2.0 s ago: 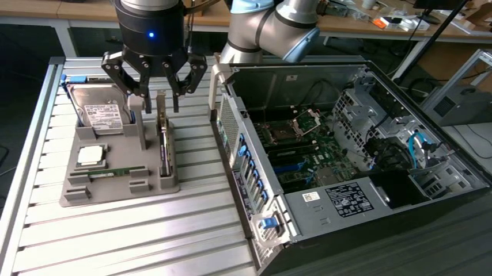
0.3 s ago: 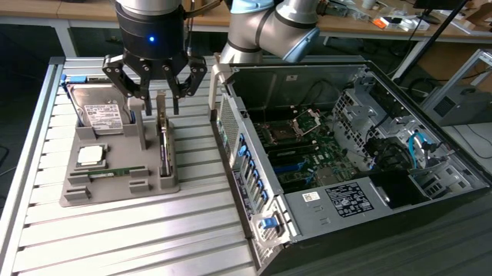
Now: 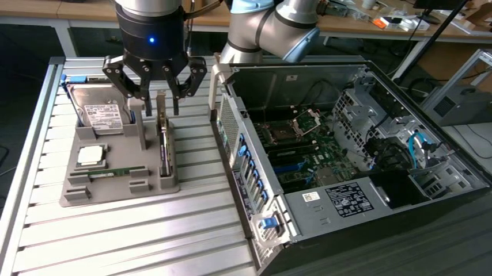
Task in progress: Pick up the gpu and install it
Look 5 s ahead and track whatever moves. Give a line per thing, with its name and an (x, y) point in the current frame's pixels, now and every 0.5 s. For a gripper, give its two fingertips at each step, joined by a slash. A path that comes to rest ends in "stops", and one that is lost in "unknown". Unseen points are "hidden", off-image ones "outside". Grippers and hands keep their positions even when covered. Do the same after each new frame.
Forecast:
gripper: (175, 111)/(150, 111) (175, 111)/(150, 112) (175, 112)/(150, 113) (175, 116)/(151, 117) (175, 119)/(151, 120) (175, 120)/(151, 121) stops

